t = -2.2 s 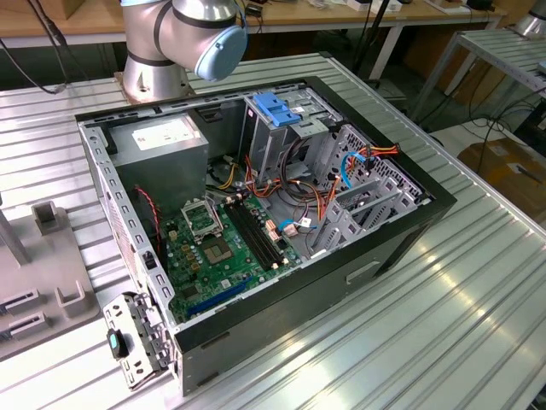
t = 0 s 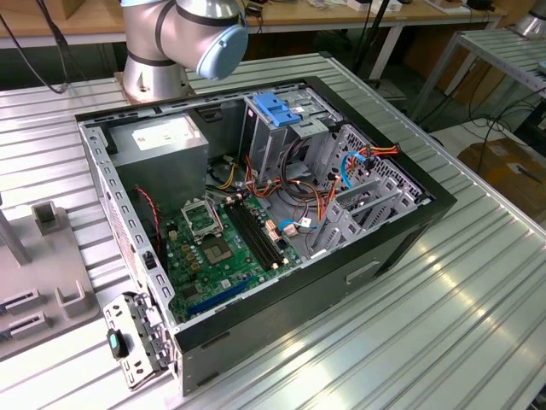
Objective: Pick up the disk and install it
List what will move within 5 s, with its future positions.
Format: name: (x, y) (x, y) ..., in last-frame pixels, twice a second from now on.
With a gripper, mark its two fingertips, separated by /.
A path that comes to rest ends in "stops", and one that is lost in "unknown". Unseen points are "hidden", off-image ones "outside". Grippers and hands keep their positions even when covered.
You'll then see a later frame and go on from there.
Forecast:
hard disk in blue caddy: hidden hidden hidden hidden hidden (3, 130) (3, 129) (3, 125) (7, 110) (10, 95) (14, 83)

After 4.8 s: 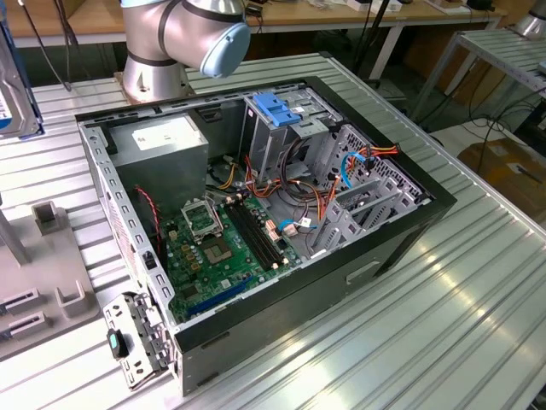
hard disk in blue caddy: (12, 85) (18, 78) (25, 74) (36, 70) (52, 67) (71, 64) (94, 62) (118, 60) (138, 58) (155, 56) (163, 55)
gripper: outside outside outside (18, 29)/(23, 42) (42, 27)/(48, 40) (65, 26)/(71, 38) (86, 25)/(92, 37) (112, 23)/(120, 34) (136, 21)/(144, 32) (159, 20)/(167, 30) (164, 19)/(173, 30)

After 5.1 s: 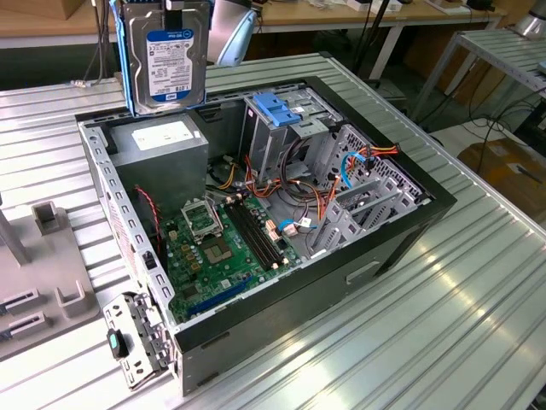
hard disk in blue caddy: (165, 55) (169, 54) (171, 54) (171, 54) (177, 53) (183, 53) (189, 52) (203, 50) (212, 50) (219, 48) (226, 48)
gripper: (164, 19)/(173, 30) (167, 19)/(175, 30) (171, 19)/(180, 29) (172, 19)/(180, 29) (172, 19)/(180, 29) (175, 19)/(184, 29) (191, 18)/(199, 28) (205, 17)/(214, 27) (214, 16)/(223, 26) (222, 16)/(231, 25) (229, 15)/(238, 25)

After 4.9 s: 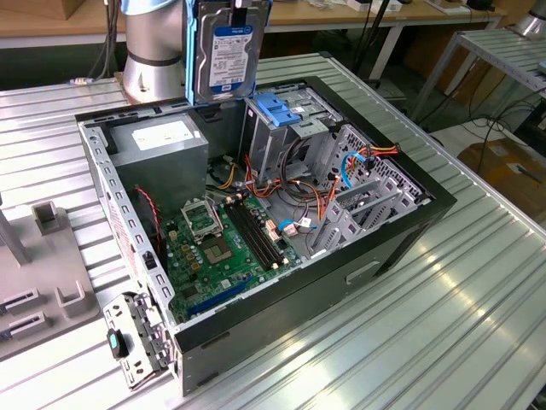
hard disk in blue caddy: (225, 48) (228, 47) (233, 47) (236, 46) (237, 46) (238, 46) (241, 46) (244, 45) (244, 45) (249, 45) (255, 44)
gripper: (227, 15)/(236, 25) (232, 15)/(241, 25) (236, 15)/(245, 24) (238, 15)/(247, 24) (238, 15)/(248, 24) (239, 15)/(248, 24) (243, 14)/(252, 24) (246, 14)/(256, 23) (246, 14)/(256, 23) (252, 14)/(262, 23) (257, 14)/(266, 23)

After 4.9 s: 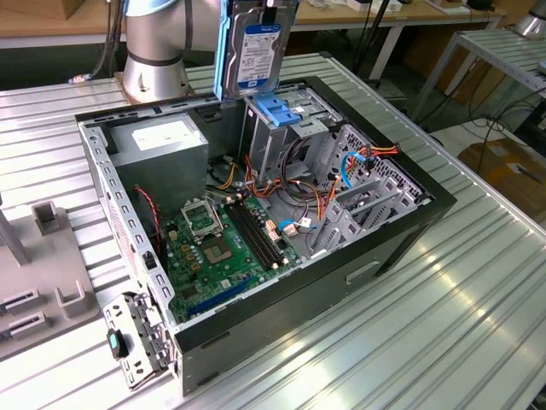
hard disk in blue caddy: (253, 44) (259, 44) (267, 43) (275, 43) (280, 45) (286, 47) (291, 49) (295, 51) (298, 53) (300, 56) (304, 59)
gripper: (257, 14)/(266, 23) (262, 13)/(272, 22) (271, 13)/(281, 22) (281, 12)/(290, 21) (288, 12)/(297, 20) (291, 13)/(301, 22) (297, 17)/(307, 26) (303, 22)/(313, 31) (306, 25)/(317, 34) stops

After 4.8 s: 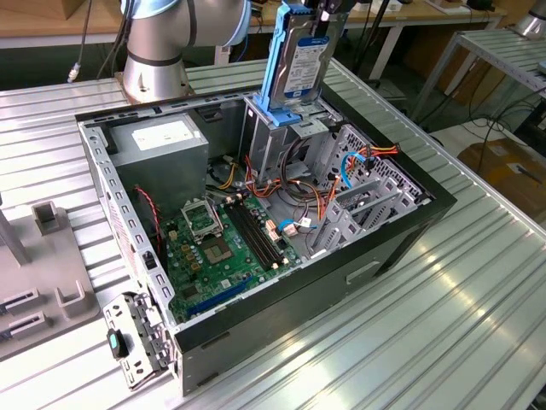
hard disk in blue caddy: (302, 57) (307, 62) (311, 67) (313, 69) (314, 70) (315, 71) (315, 70) (316, 68) (317, 64) stops
gripper: (307, 25)/(317, 34) (311, 29)/(322, 38) (318, 34)/(329, 43) (322, 37)/(333, 47) (322, 37)/(333, 47) (323, 38)/(334, 48) (323, 38)/(334, 48) (324, 35)/(335, 45) (325, 30)/(337, 39) stops

